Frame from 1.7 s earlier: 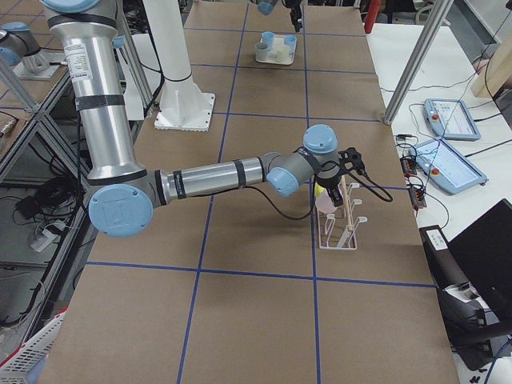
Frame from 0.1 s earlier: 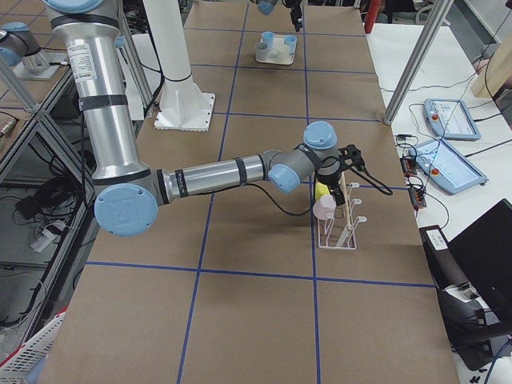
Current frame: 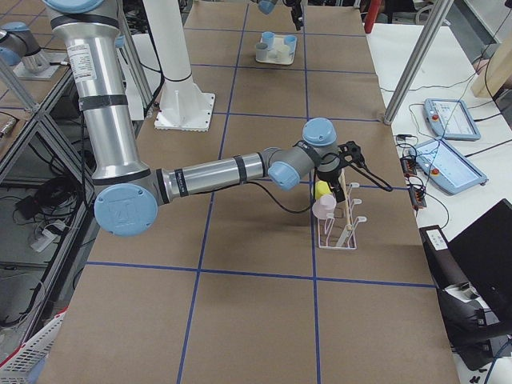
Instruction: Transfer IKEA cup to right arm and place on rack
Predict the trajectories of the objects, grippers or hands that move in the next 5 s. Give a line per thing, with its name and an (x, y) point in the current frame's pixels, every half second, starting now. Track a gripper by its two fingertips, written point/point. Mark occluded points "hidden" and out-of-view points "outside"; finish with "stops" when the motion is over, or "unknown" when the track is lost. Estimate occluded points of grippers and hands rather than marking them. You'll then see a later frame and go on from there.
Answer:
light blue cup: (267, 40) (267, 40) (267, 40) (267, 40) (267, 40) (267, 39) (266, 38) (272, 26) (277, 18) (279, 35) (279, 42)
robot's left gripper: (298, 32)/(301, 29) (298, 24)/(297, 24) (286, 24)/(285, 27) (274, 29)/(273, 34) (270, 29)/(269, 35) (267, 33)/(266, 39) (266, 38)/(266, 38) (269, 23)/(269, 23) (279, 17)/(279, 17) (283, 35)/(283, 35) (275, 49)/(275, 48)
robot's right gripper: (328, 180)/(339, 201) (325, 173)/(334, 194) (321, 176)/(330, 197) (319, 176)/(328, 197) (319, 175)/(327, 196) (318, 175)/(327, 196) (319, 173)/(328, 194) (318, 168)/(327, 189) (311, 141)/(315, 164) (296, 104)/(296, 128) (283, 84)/(281, 108)

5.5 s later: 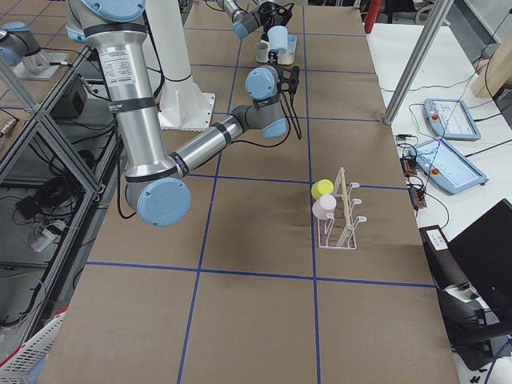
light blue cup: (278, 38) (274, 34) (271, 32) (269, 30) (268, 30) (269, 32) (270, 35) (280, 65) (296, 116) (312, 168) (322, 198)
robot's left gripper: (274, 46)/(274, 46) (271, 43)/(271, 42) (266, 40)/(266, 40) (264, 39)/(264, 38) (262, 38)/(263, 37) (260, 40)/(262, 37) (259, 44)/(270, 27) (276, 41)/(286, 25) (285, 37)/(294, 25) stops
robot's right gripper: (276, 60)/(273, 85) (270, 38)/(265, 61) (271, 29)/(266, 52) (271, 26)/(265, 49) (271, 25)/(265, 48) (269, 27)/(266, 44) (269, 27)/(266, 44) (280, 54)/(278, 71) (302, 109)/(302, 127) (312, 161)/(314, 180) (317, 192)/(322, 211)

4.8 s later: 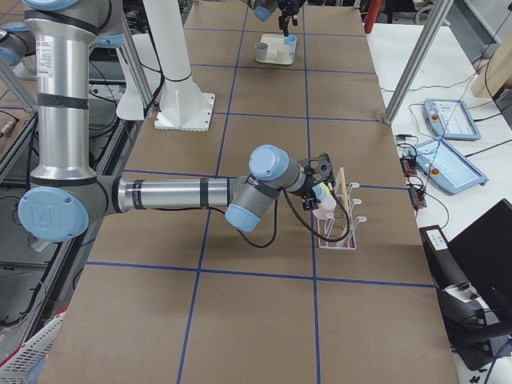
light blue cup: (321, 194) (323, 202) (325, 209) (326, 213) (327, 216) (327, 219) (327, 221) (327, 224) stops
robot's right gripper: (314, 180)/(318, 199) (322, 197)/(327, 215) (328, 197)/(333, 215) (331, 203)/(337, 220) (331, 205)/(337, 222) (330, 206)/(336, 223) (329, 206)/(335, 223) (328, 205)/(334, 223) (328, 201)/(335, 221) (326, 190)/(334, 213) (323, 184)/(330, 208)

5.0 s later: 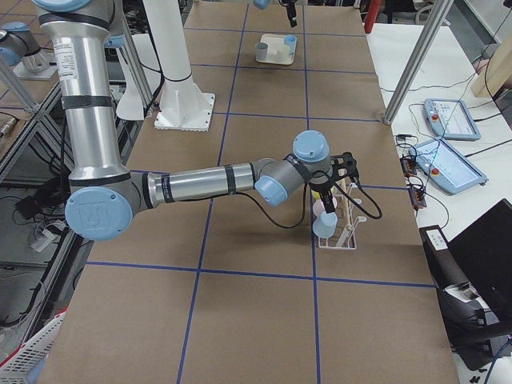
light blue cup: (290, 44) (290, 44) (290, 44) (290, 44) (290, 44) (291, 44) (292, 41) (296, 35) (302, 29) (300, 31) (293, 39)
robot's left gripper: (293, 29)/(294, 28) (294, 26)/(295, 30) (294, 29)/(294, 33) (293, 32)/(294, 36) (291, 36)/(292, 40) (290, 40)/(290, 42) (291, 42)/(291, 42) (295, 27)/(295, 27) (301, 22)/(302, 22) (300, 37)/(300, 37) (293, 49)/(293, 49)
robot's right gripper: (323, 184)/(330, 207) (320, 181)/(327, 204) (319, 178)/(326, 202) (318, 178)/(325, 202) (317, 176)/(324, 199) (315, 175)/(323, 199) (315, 174)/(322, 198) (316, 165)/(322, 190) (312, 140)/(314, 165) (303, 112)/(302, 137) (292, 88)/(289, 113)

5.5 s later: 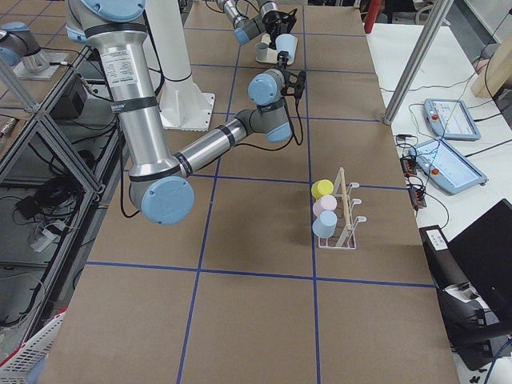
light blue cup: (286, 46) (280, 40) (276, 38) (273, 37) (271, 36) (271, 36) (273, 36) (284, 49) (317, 94) (336, 124) (345, 143)
robot's left gripper: (284, 54)/(284, 54) (277, 49)/(278, 49) (274, 47)/(274, 46) (270, 47)/(271, 46) (268, 47)/(269, 46) (266, 49)/(269, 44) (267, 53)/(278, 33) (284, 53)/(293, 38) (300, 44)/(307, 34) (307, 34)/(313, 27) (307, 32)/(313, 26)
robot's right gripper: (286, 63)/(282, 87) (283, 42)/(278, 66) (279, 32)/(274, 56) (277, 30)/(272, 53) (276, 30)/(271, 52) (275, 32)/(272, 49) (277, 33)/(273, 49) (299, 52)/(296, 69) (327, 91)/(326, 109) (346, 120)/(349, 137) (349, 143)/(355, 159)

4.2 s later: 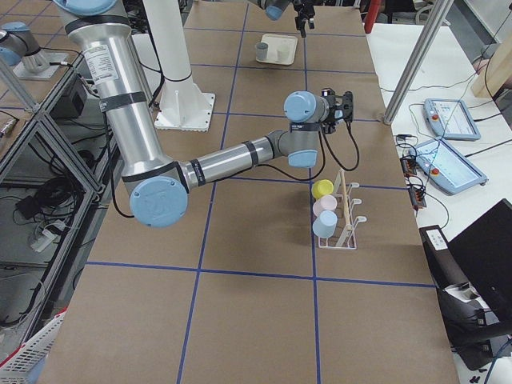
light blue cup: (330, 112) (340, 131) (349, 151) (356, 164) (361, 171) (358, 176) (355, 181) (354, 188) stops
robot's left gripper: (304, 38)/(311, 30) (307, 33)/(313, 26) (307, 32)/(313, 26) (307, 32)/(313, 26) (306, 32)/(312, 26) (306, 32)/(312, 26) (306, 32)/(312, 26) (306, 32)/(312, 26) (305, 32)/(310, 27) (295, 32)/(297, 30) (281, 34)/(282, 35)
robot's right gripper: (336, 104)/(337, 122) (348, 131)/(352, 148) (353, 144)/(358, 159) (359, 151)/(364, 166) (365, 157)/(369, 173) (363, 164)/(367, 180) (359, 168)/(362, 183) (355, 170)/(359, 185) (355, 166)/(361, 186) (358, 154)/(364, 174) (346, 148)/(352, 169)

